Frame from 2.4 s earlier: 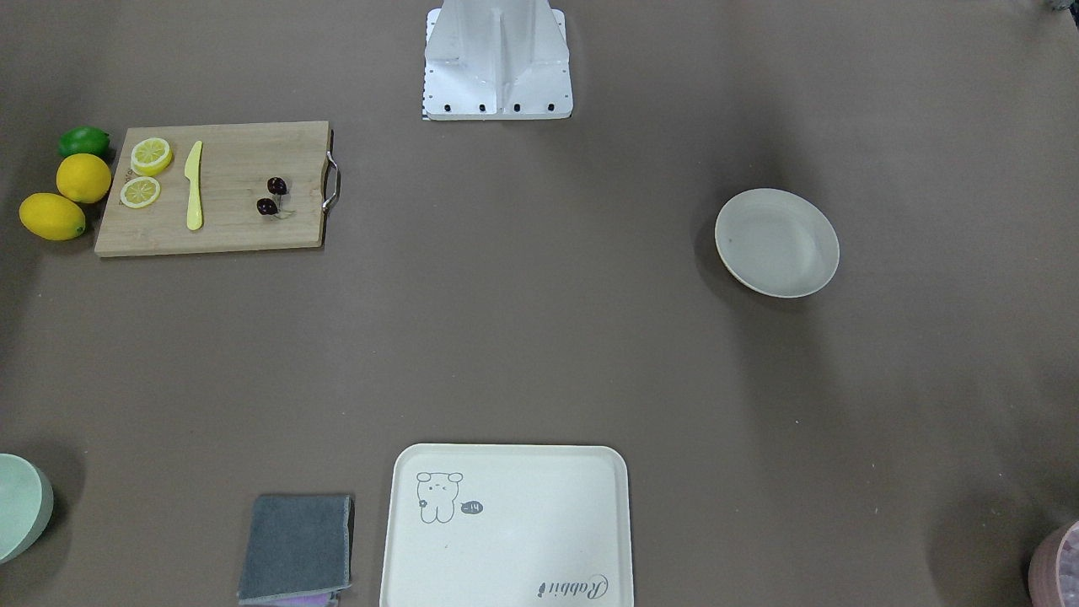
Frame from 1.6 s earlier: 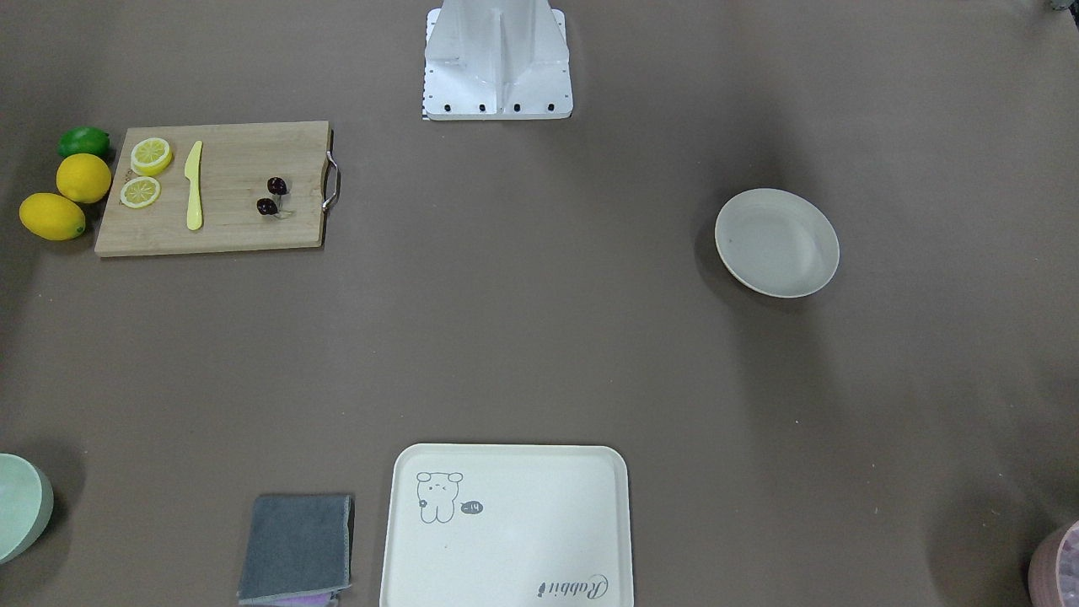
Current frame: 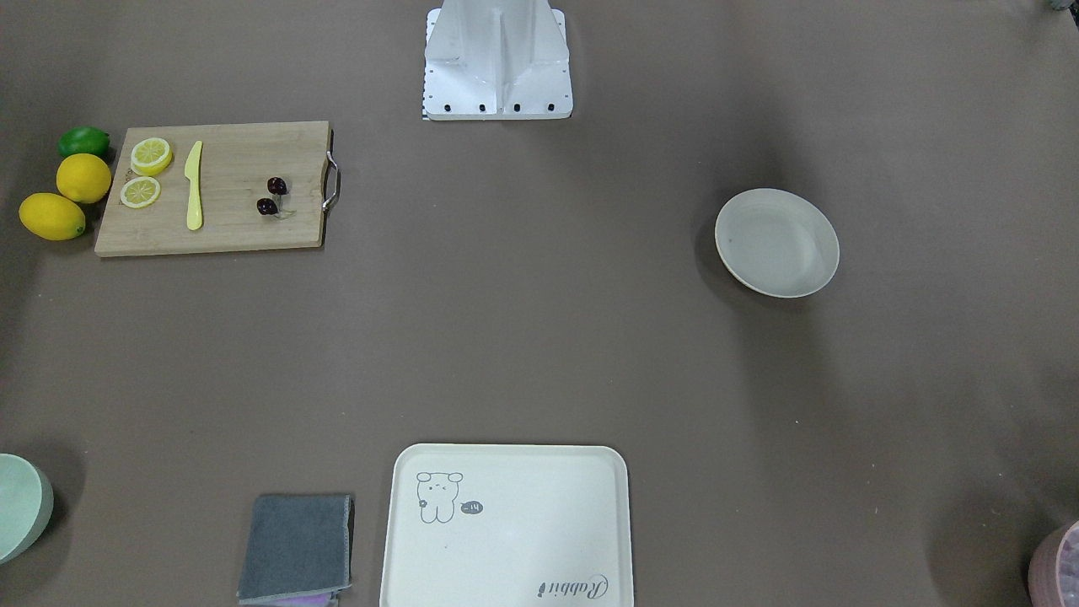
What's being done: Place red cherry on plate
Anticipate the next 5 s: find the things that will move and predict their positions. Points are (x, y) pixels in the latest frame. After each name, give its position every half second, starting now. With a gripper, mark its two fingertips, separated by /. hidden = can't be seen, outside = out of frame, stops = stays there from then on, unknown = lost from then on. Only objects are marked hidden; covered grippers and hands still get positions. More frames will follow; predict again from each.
robot's left gripper: outside outside outside outside outside outside/(1059, 201) (1022, 238)/(966, 218) (924, 256)/(873, 244) (861, 256)/(813, 239) (840, 263)/(803, 248) (816, 253)/(814, 253)

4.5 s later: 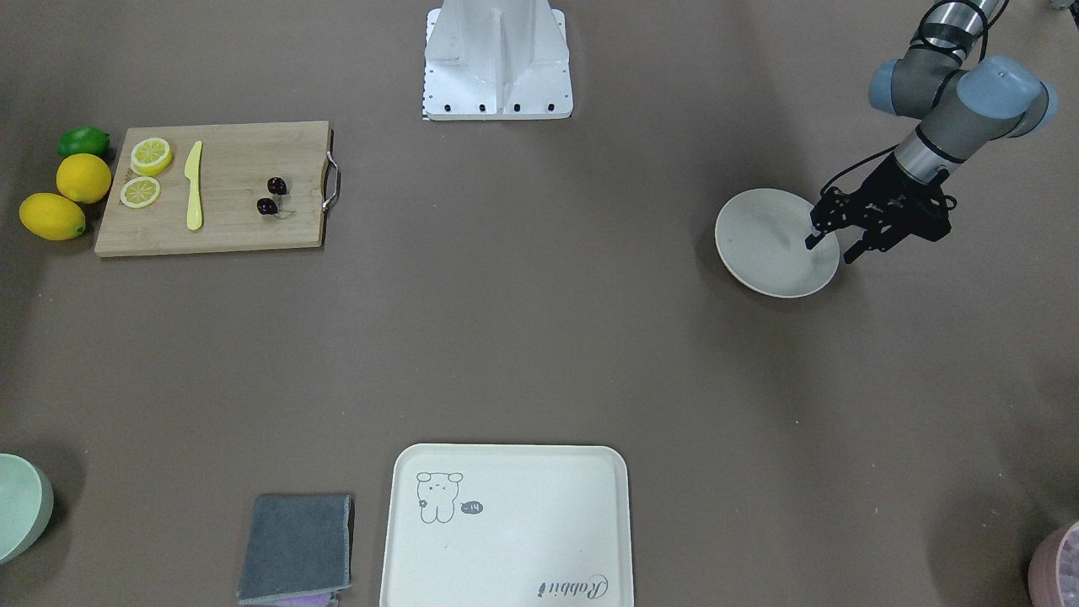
round white plate: (777, 243) (758, 248) (733, 263) (692, 274) (573, 262) (508, 252) stops
robot's left gripper: (838, 262)/(803, 248) (816, 253)/(814, 252) (825, 251)/(823, 250) (748, 291)/(746, 290) (594, 269)/(592, 269) (561, 249)/(559, 249) (576, 257)/(553, 253) (627, 283)/(572, 277) (655, 305)/(598, 299) (667, 311)/(609, 305) (670, 311)/(613, 305)
robot's right gripper: outside outside outside outside outside outside outside (112, 167)/(41, 181) (232, 184)/(170, 186) (272, 205)/(215, 206) (285, 206)/(231, 209)

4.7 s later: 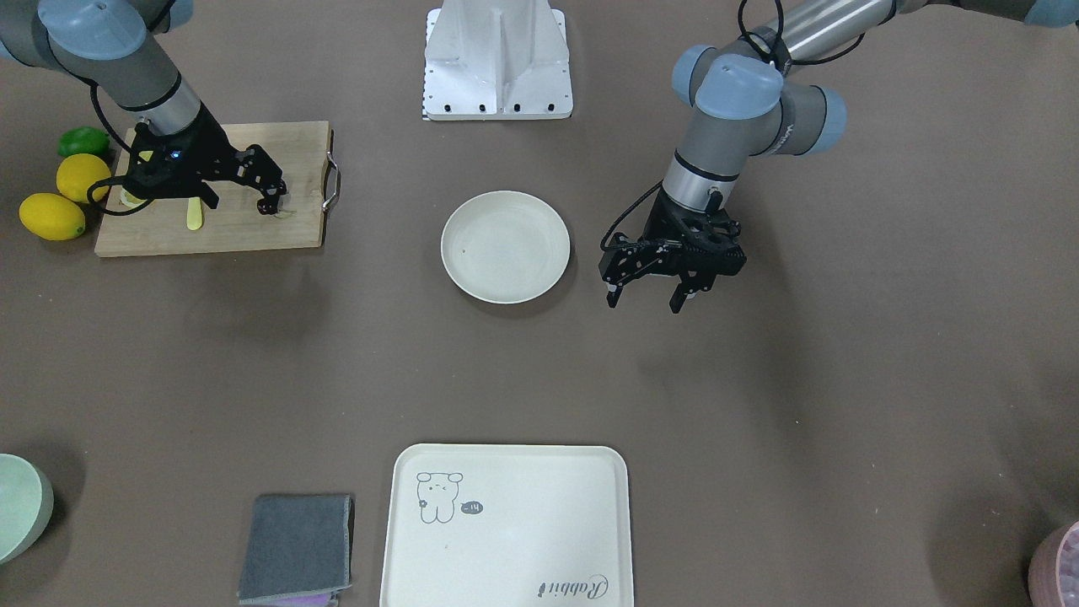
pair of dark red cherries: (273, 197) (272, 197) (272, 197) (287, 198) (323, 198) (359, 199) (447, 212) (481, 219) (494, 222) (508, 226) (513, 228)
robot's left gripper: (670, 311)/(612, 305) (670, 311)/(612, 305) (669, 310)/(611, 304) (670, 310)/(612, 304) (671, 310)/(613, 304) (679, 313)/(621, 309) (688, 318)/(631, 314) (689, 319)/(632, 316) (692, 322)/(635, 319) (692, 322)/(636, 320) (712, 325)/(653, 317)
robot's right gripper: (276, 208)/(221, 210) (286, 206)/(235, 208) (274, 212)/(242, 213) (265, 216)/(251, 217) (264, 208)/(250, 209) (344, 211)/(330, 213) (447, 228)/(433, 230) (483, 231)/(469, 233) (501, 237)/(488, 239) (518, 237)/(479, 242) (468, 239)/(408, 241)

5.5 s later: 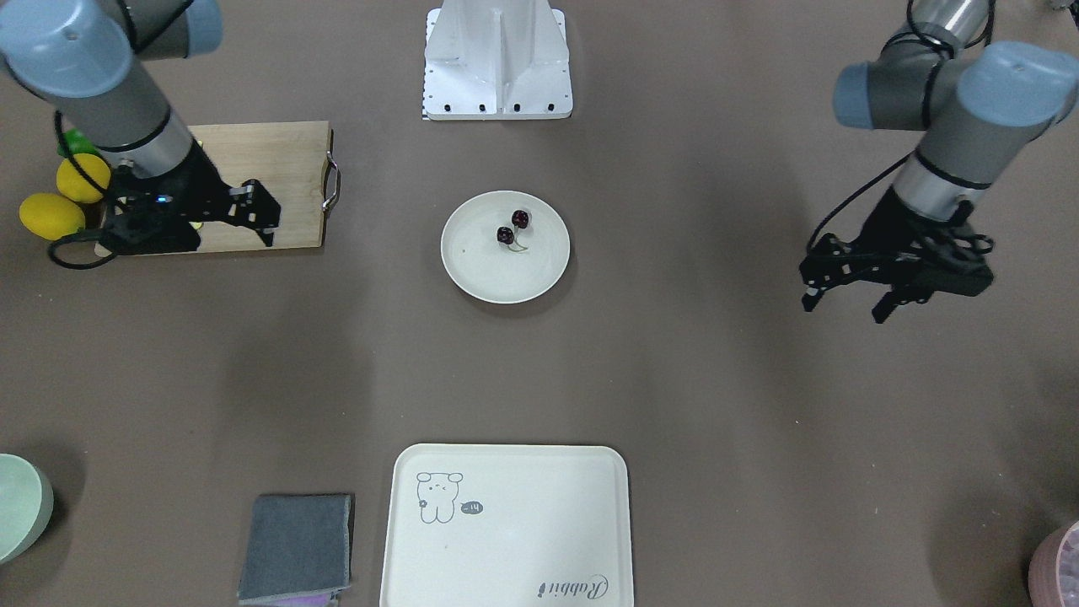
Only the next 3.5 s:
robot's left gripper: (860, 321)/(795, 309) outside/(1031, 274) outside outside stops
robot's right gripper: (270, 242)/(200, 246) (18, 243)/outside outside outside outside stops

